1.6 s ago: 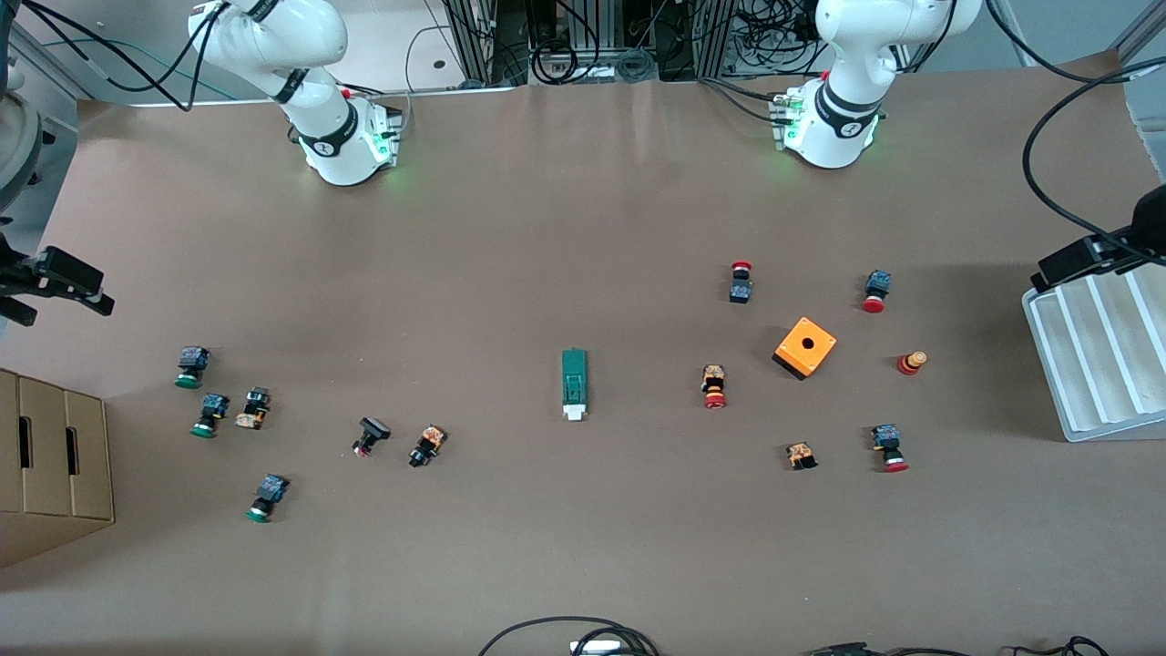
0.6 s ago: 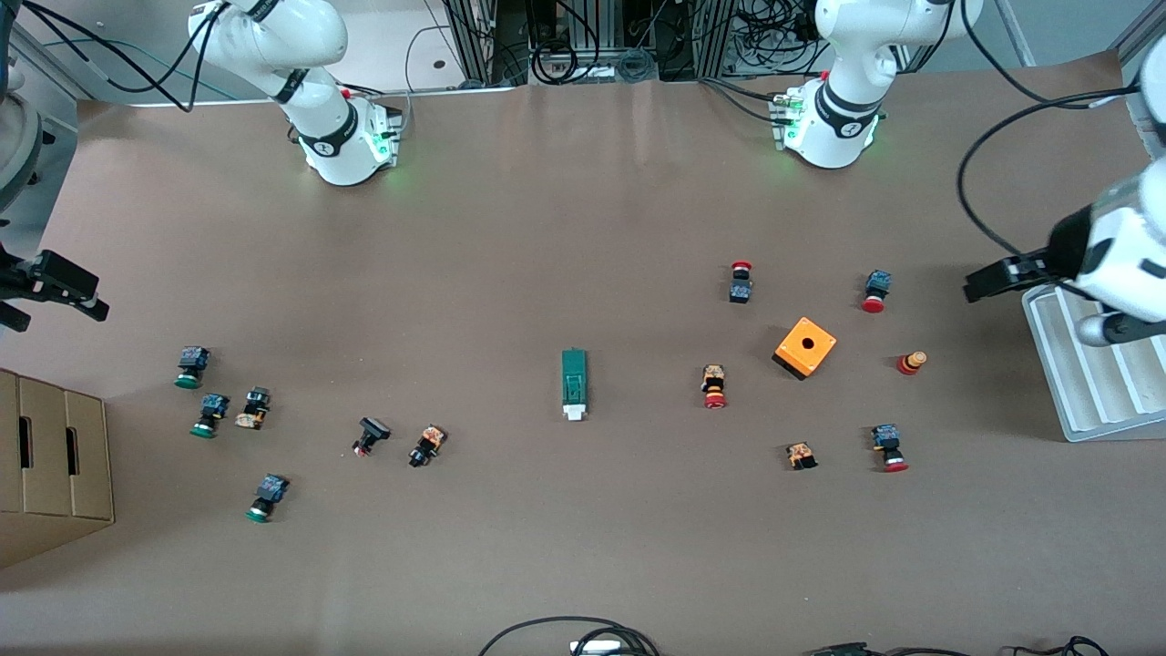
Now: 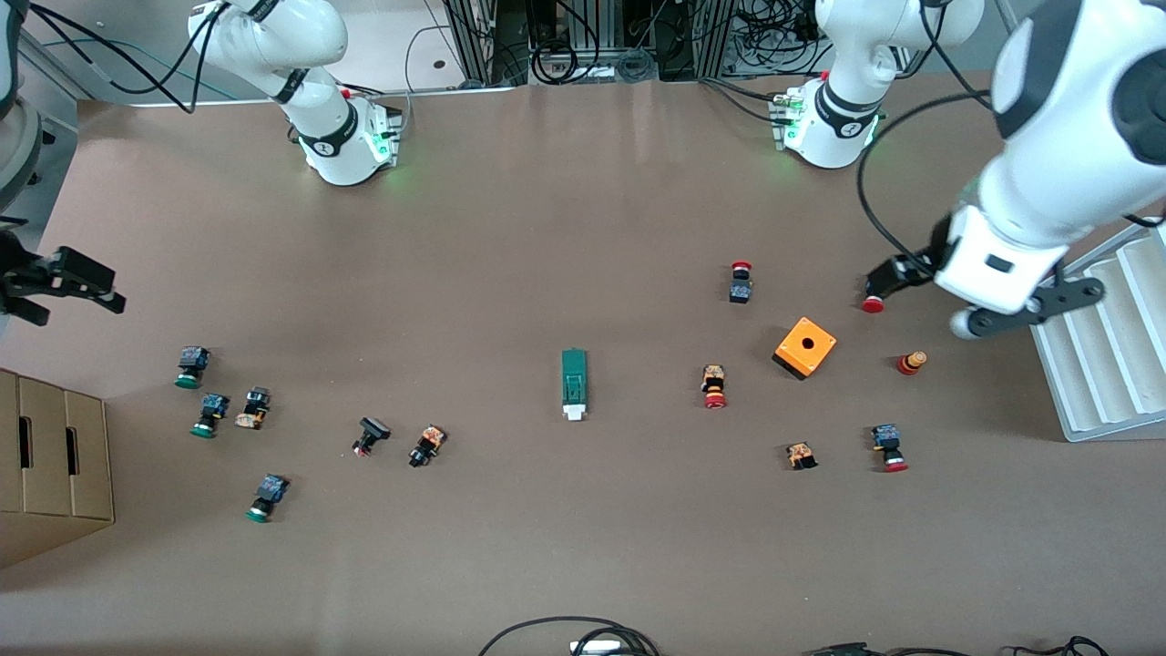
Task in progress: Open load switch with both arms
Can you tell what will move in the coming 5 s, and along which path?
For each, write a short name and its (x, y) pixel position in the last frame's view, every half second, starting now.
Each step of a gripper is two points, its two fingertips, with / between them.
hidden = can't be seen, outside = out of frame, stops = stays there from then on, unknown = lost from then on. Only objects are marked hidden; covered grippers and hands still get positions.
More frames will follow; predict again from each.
robot's left gripper: (883, 289)/(953, 267) (788, 238)/(862, 217) (689, 196)/(758, 169) (607, 143)/(669, 113) (563, 159)/(618, 129) (544, 187)/(592, 160) (529, 239)/(577, 220) (527, 269)/(576, 256) (529, 292)/(577, 281) (540, 329)/(588, 320) (560, 359)/(606, 351)
robot's right gripper: (54, 319)/(123, 308) (93, 325)/(160, 310) (105, 330)/(171, 315) (157, 348)/(215, 334) (182, 355)/(241, 346) (207, 354)/(266, 350) (335, 356)/(389, 373) (430, 378)/(469, 416) (490, 391)/(510, 441) (542, 402)/(550, 453) (556, 407)/(559, 457)

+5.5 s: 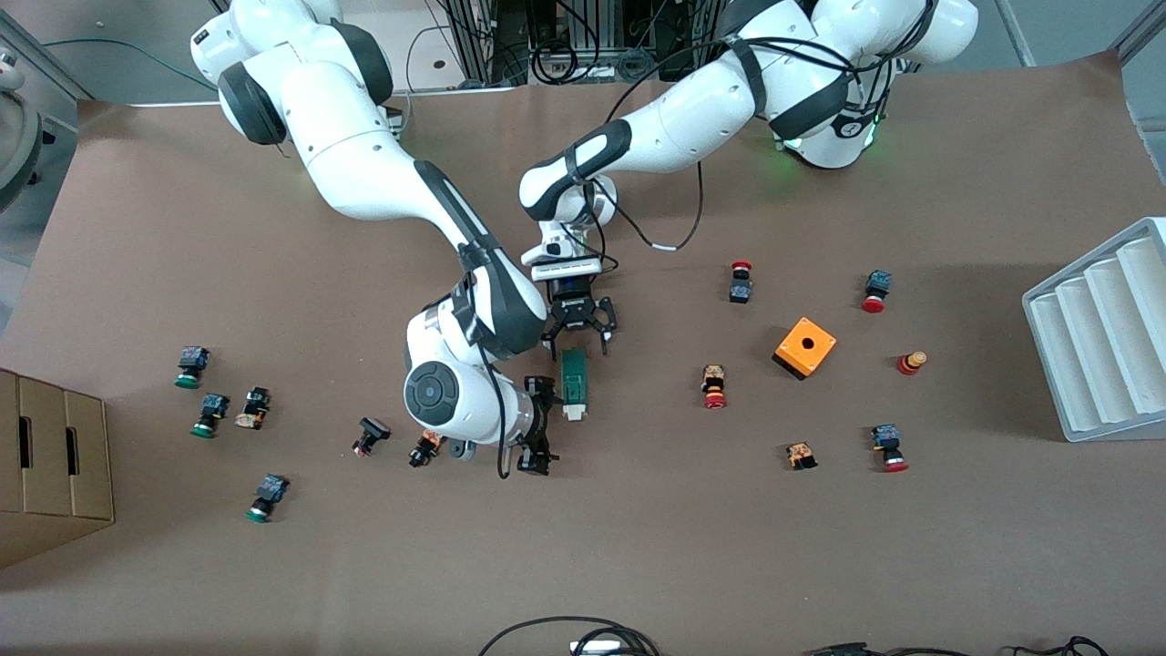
robot's left gripper: (559, 364)/(605, 357) (553, 368)/(599, 362) (552, 372)/(598, 366) (550, 375)/(596, 369) (550, 375)/(596, 370) (555, 378)/(591, 374) stops
robot's right gripper: (559, 407)/(555, 458) (567, 400)/(560, 450) (572, 401)/(561, 448) (577, 413)/(571, 463) (609, 387)/(612, 437) (578, 407)/(579, 460) (578, 403)/(580, 449) (554, 418)/(556, 465) (568, 412)/(562, 457) (579, 404)/(573, 445) (580, 407)/(573, 440)

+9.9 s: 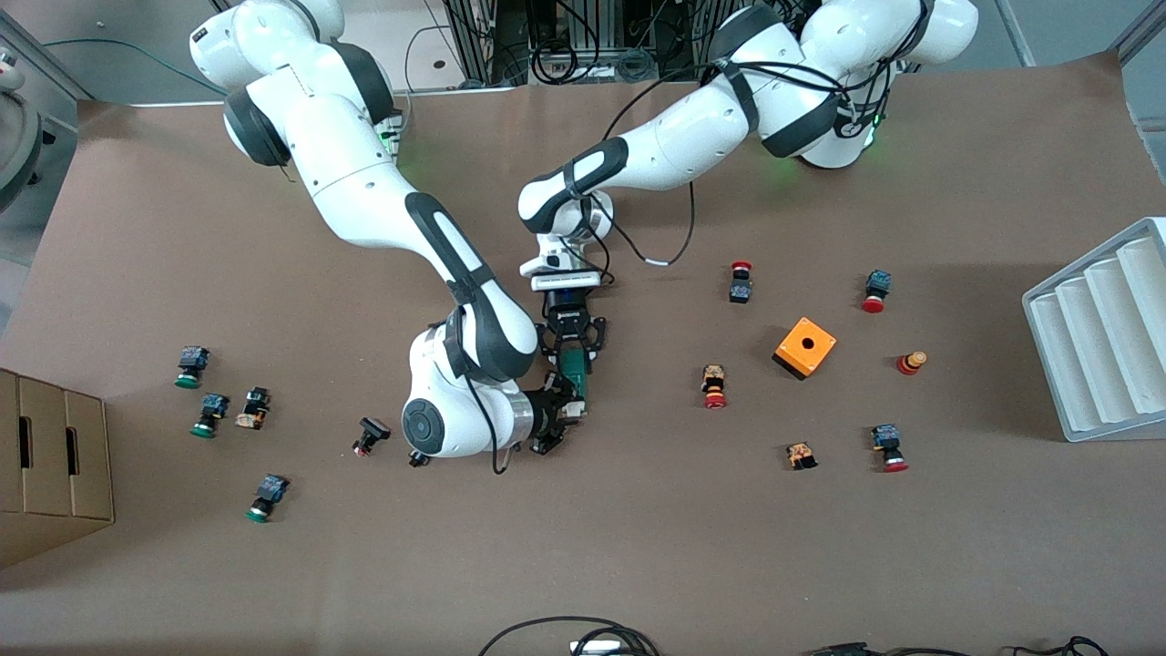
robot's right gripper: (580, 399)/(575, 420) (579, 398)/(574, 419) (579, 403)/(575, 417) (581, 400)/(577, 415) (588, 392)/(584, 408) (584, 390)/(582, 405) (584, 385)/(581, 400) (582, 377)/(580, 393) (582, 368)/(580, 384) (580, 362)/(578, 377) (580, 352)/(579, 367)

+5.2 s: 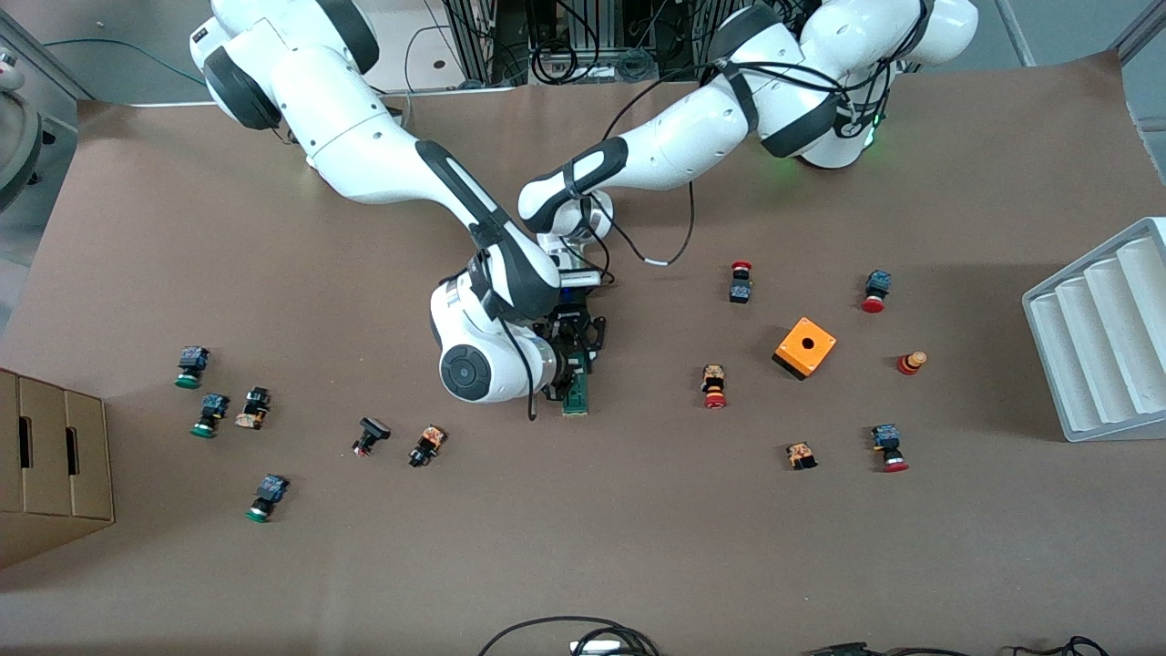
robot's right gripper: (580, 351)/(579, 366) (579, 352)/(578, 367) (577, 358)/(577, 366) (577, 359)/(577, 367) (578, 360)/(578, 363) (578, 360)/(577, 363) (575, 359)/(575, 372) (574, 367)/(574, 369) (576, 365)/(576, 367) (578, 361)/(578, 363) (552, 361)/(551, 394)

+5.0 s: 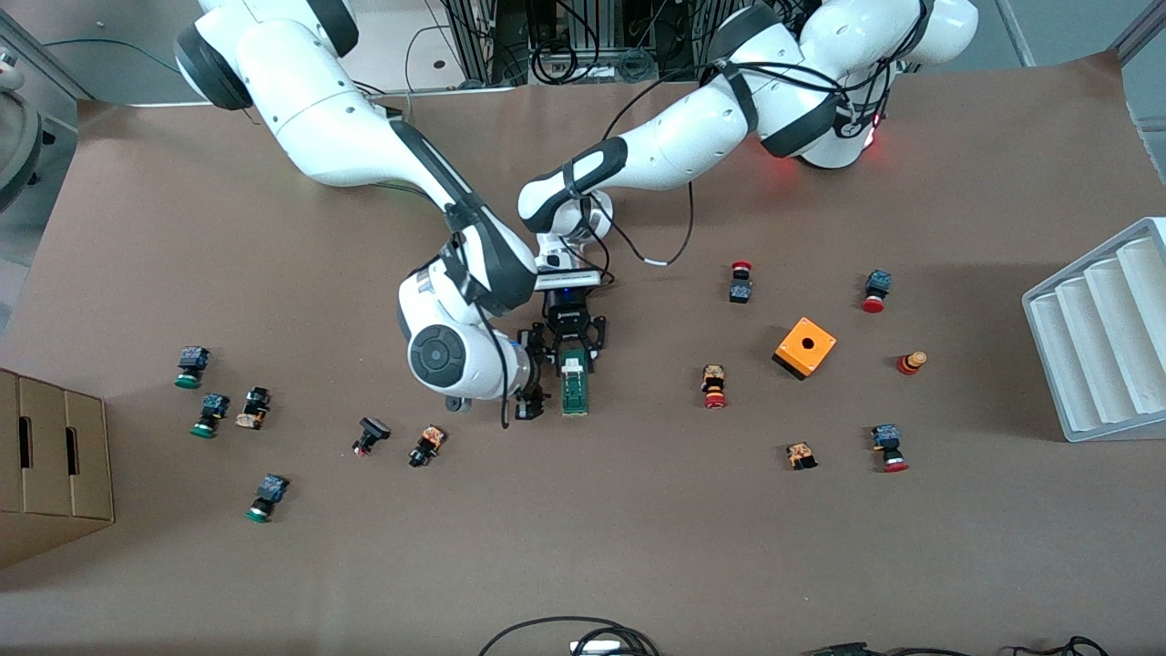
robot's left gripper: (561, 378)/(591, 375) (552, 374)/(598, 369) (557, 365)/(602, 356) (548, 343)/(592, 332) (542, 335)/(588, 321) (543, 317)/(589, 300) (538, 274)/(587, 256) (551, 243)/(605, 226) (603, 212)/(670, 201) (669, 227)/(745, 220) (766, 265)/(845, 254)
robot's right gripper: (549, 363)/(548, 396) (486, 369)/(497, 421) (369, 375)/(398, 422) (248, 360)/(291, 389) (164, 353)/(220, 363) (103, 334)/(166, 335) (109, 300)/(172, 298) (106, 304)/(170, 301) (94, 304)/(159, 302) (78, 316)/(145, 316) (84, 325)/(155, 323)

